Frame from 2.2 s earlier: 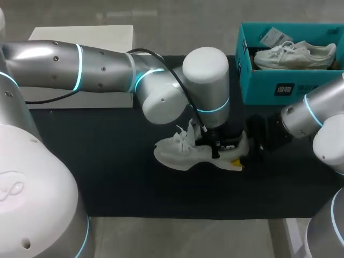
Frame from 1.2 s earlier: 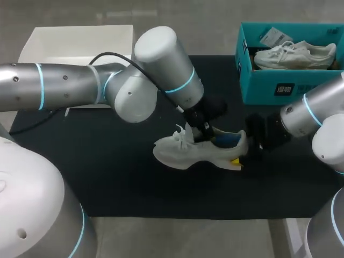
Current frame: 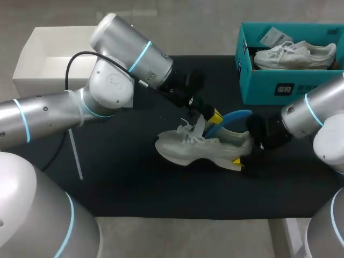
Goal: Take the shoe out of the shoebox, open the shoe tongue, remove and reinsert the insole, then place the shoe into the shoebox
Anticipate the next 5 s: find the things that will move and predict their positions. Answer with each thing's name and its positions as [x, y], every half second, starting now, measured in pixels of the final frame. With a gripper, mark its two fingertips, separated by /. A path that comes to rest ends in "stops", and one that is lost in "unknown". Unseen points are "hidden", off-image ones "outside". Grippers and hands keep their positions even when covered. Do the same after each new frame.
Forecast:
blue and black insole: [213, 131] [223, 126] [233, 112] [242, 97] [251, 82] [253, 73] [242, 74] [226, 102] [222, 116] [218, 127] [218, 127]
left gripper: [223, 119]/[220, 124] [235, 110]/[232, 115] [242, 97]/[239, 102] [247, 82]/[244, 87] [253, 67]/[250, 73] [249, 54]/[248, 59] [232, 53]/[232, 56] [213, 77]/[213, 81] [208, 92]/[208, 96] [204, 104]/[205, 108] [204, 105]/[204, 109]

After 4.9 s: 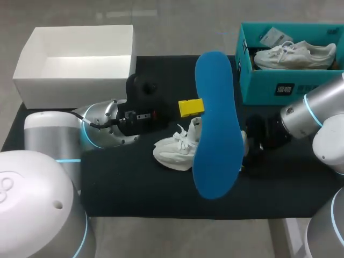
right gripper: [231, 162]/[233, 146] [232, 167]/[233, 141] [233, 166]/[233, 139] [232, 163]/[231, 136] [231, 160]/[230, 133] [231, 158]/[230, 132] [231, 158]/[230, 132] [230, 156]/[229, 131] [225, 148]/[223, 123] [214, 146]/[213, 122] [211, 147]/[210, 129]

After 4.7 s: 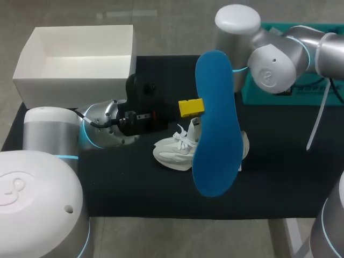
white sneaker: [200, 149] [200, 149] [201, 145] [204, 139] [209, 130] stops
right gripper: [211, 148]/[210, 125] [210, 147]/[209, 132] [209, 143]/[211, 132] [207, 137]/[213, 129] [206, 130]/[217, 125] [206, 128]/[217, 125] [205, 129]/[220, 126] [204, 131]/[223, 126] [207, 128]/[227, 123] [226, 102]/[238, 109] [244, 77]/[249, 94]

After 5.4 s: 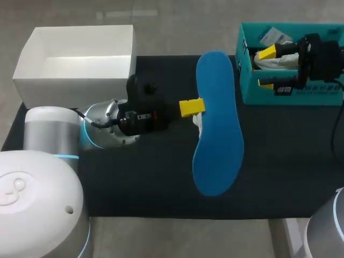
blue and black insole: [218, 126] [213, 116] [206, 101] [204, 92] [206, 76] [211, 73] [218, 78] [235, 77] [245, 77] [244, 80] [240, 85]
left gripper: [204, 104]/[205, 108] [200, 97]/[201, 101] [195, 85]/[195, 90] [193, 81]/[195, 87] [198, 68]/[198, 74] [202, 70]/[199, 75] [210, 79]/[207, 84] [229, 83]/[225, 88] [238, 83]/[232, 89] [228, 81]/[210, 93] [226, 66]/[198, 79]
right gripper: [259, 56]/[258, 83] [260, 54]/[259, 81] [262, 52]/[261, 79] [262, 52]/[261, 79] [262, 52]/[261, 79] [262, 52]/[261, 79] [260, 51]/[260, 77] [254, 52]/[255, 73] [250, 62]/[254, 69] [249, 65]/[253, 71] [245, 69]/[249, 75]

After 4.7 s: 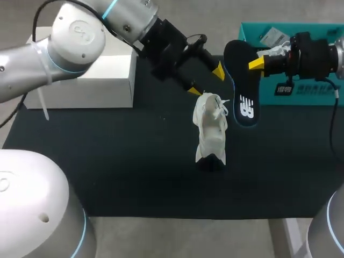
blue and black insole: [243, 82] [238, 86] [233, 87] [230, 85] [230, 87] [233, 85] [237, 80] [240, 73] [239, 70] [234, 72] [231, 72]
left gripper: [224, 81]/[202, 95] [228, 57]/[196, 69] [237, 41]/[198, 49] [250, 36]/[209, 41] [254, 33]/[214, 38] [254, 30]/[214, 38] [248, 29]/[213, 45] [239, 36]/[213, 56] [235, 44]/[217, 65] [233, 53]/[224, 66] [229, 59]/[224, 65]
right gripper: [249, 66]/[253, 72] [243, 71]/[247, 77] [238, 73]/[243, 78] [236, 71]/[240, 77] [235, 73]/[240, 79] [238, 71]/[242, 77] [243, 66]/[246, 72] [247, 59]/[250, 66] [245, 56]/[248, 63] [239, 57]/[242, 64] [240, 57]/[243, 67]

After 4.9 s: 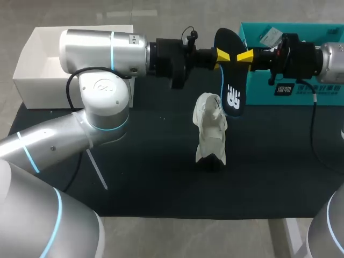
blue and black insole: [232, 71] [228, 72] [226, 76] [223, 79] [221, 79] [222, 78] [222, 78] [223, 78] [226, 87] [223, 114] [221, 123]
left gripper: [230, 59]/[225, 64] [225, 60]/[221, 66] [223, 64]/[218, 70] [219, 66]/[214, 72] [216, 66]/[211, 72] [217, 65]/[212, 72] [217, 65]/[213, 72] [218, 66]/[214, 73] [221, 76]/[216, 83] [219, 106]/[214, 113] [218, 114]/[212, 120]
right gripper: [237, 58]/[240, 65] [250, 53]/[253, 74] [259, 50]/[263, 77] [291, 55]/[301, 79] [308, 64]/[321, 86] stops

